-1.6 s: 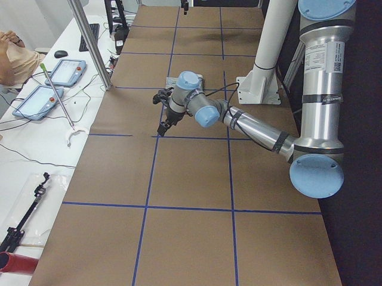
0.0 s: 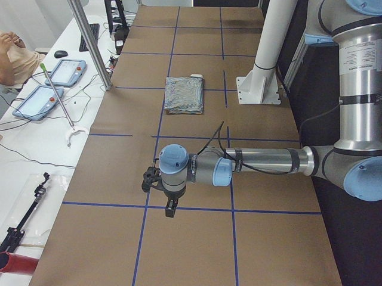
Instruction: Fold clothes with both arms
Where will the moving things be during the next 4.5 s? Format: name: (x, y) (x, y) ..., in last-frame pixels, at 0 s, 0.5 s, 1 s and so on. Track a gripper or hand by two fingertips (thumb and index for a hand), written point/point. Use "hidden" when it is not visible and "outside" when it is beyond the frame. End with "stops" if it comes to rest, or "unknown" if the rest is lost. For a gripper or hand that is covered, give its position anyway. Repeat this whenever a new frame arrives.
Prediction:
hand on the left: (8, 35)/(13, 36) (18, 38)/(24, 41) (28, 43)/(34, 46) (36, 48)/(42, 52) (40, 53)/(44, 56) (44, 57)/(47, 60) (44, 58)/(46, 60) (43, 57)/(45, 60) (44, 60)/(46, 63) (44, 63)/(48, 68)
hand on the right: (11, 33)/(7, 35) (19, 36)/(14, 37) (27, 38)/(22, 40) (36, 41)/(32, 46) (39, 47)/(36, 51) (41, 53)/(39, 57) (43, 53)/(40, 57) (44, 52)/(41, 57) outside outside
robot's right gripper: (189, 0)/outside (194, 3)/outside (195, 4)/outside (195, 4)/outside (195, 4)/outside (197, 5)/(198, 0) stops

